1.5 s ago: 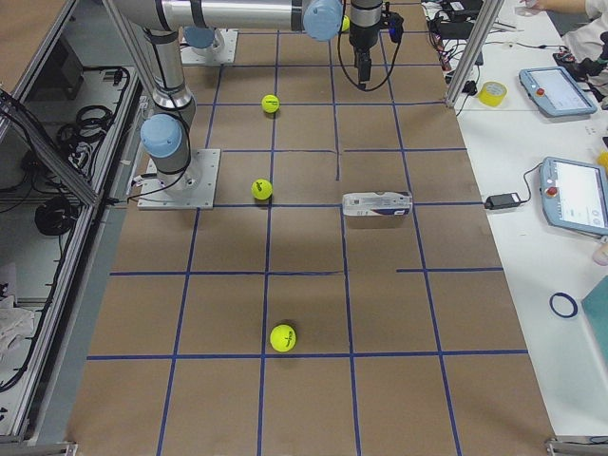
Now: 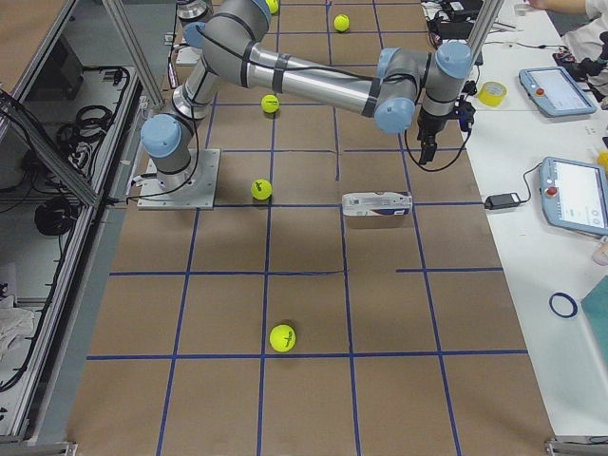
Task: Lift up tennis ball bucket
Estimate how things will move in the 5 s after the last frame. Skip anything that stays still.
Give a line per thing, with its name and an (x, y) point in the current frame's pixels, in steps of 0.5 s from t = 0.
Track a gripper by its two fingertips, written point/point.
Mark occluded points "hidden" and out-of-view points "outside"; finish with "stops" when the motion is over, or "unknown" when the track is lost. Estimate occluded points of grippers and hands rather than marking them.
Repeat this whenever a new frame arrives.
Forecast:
white tennis ball can: (377, 203) (377, 203) (377, 203) (377, 203) (377, 203) (378, 194) (379, 161) (379, 129) (374, 97) (366, 86) (359, 87)
robot's right gripper: (423, 146)/(425, 168) (424, 183)/(425, 206) (413, 187)/(416, 210) (405, 190)/(409, 213) (404, 192)/(408, 214) (404, 193)/(407, 212) (409, 168)/(413, 187) (397, 110)/(410, 124) (377, 77)/(395, 81) (355, 64)/(373, 63) (347, 68)/(365, 66)

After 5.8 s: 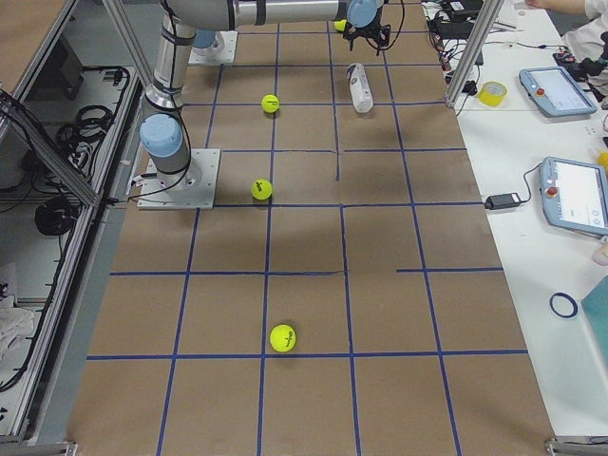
white tennis ball can: (359, 87) (358, 87) (358, 87) (358, 87) (358, 87) (358, 87) (358, 87) (358, 87) (359, 89) (359, 90) (365, 72)
robot's left gripper: outside outside (347, 10)/(355, 11) (364, 39)/(371, 39) (368, 56)/(374, 56) (367, 65)/(372, 64) (367, 65)/(371, 65) (358, 68)/(364, 68) (354, 74)/(361, 74) (357, 76)/(360, 76) (372, 55)/(374, 55)
robot's right gripper: (352, 50)/(376, 55) (347, 40)/(370, 51) (337, 35)/(356, 51) (342, 32)/(351, 51) (337, 35)/(340, 53) (332, 41)/(333, 60) stops

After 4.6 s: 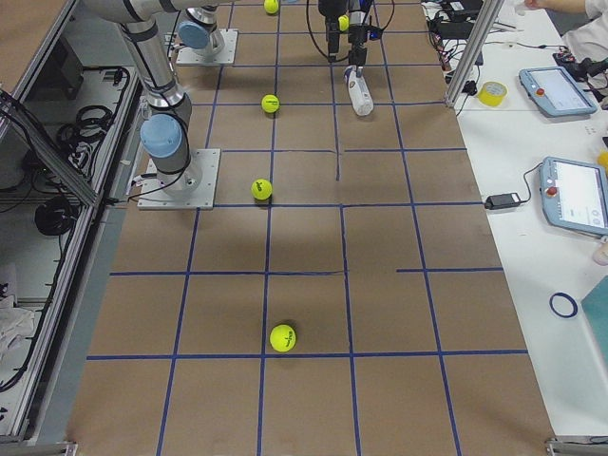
white tennis ball can: (359, 90) (367, 68) (374, 47) (371, 46) (363, 52) (362, 54) stops
robot's left gripper: (358, 75)/(360, 75) (376, 48)/(377, 48) (383, 26)/(384, 26) (376, 37)/(376, 38) (367, 47)/(367, 47) (365, 49)/(365, 51) (365, 29)/(366, 38) outside outside outside outside

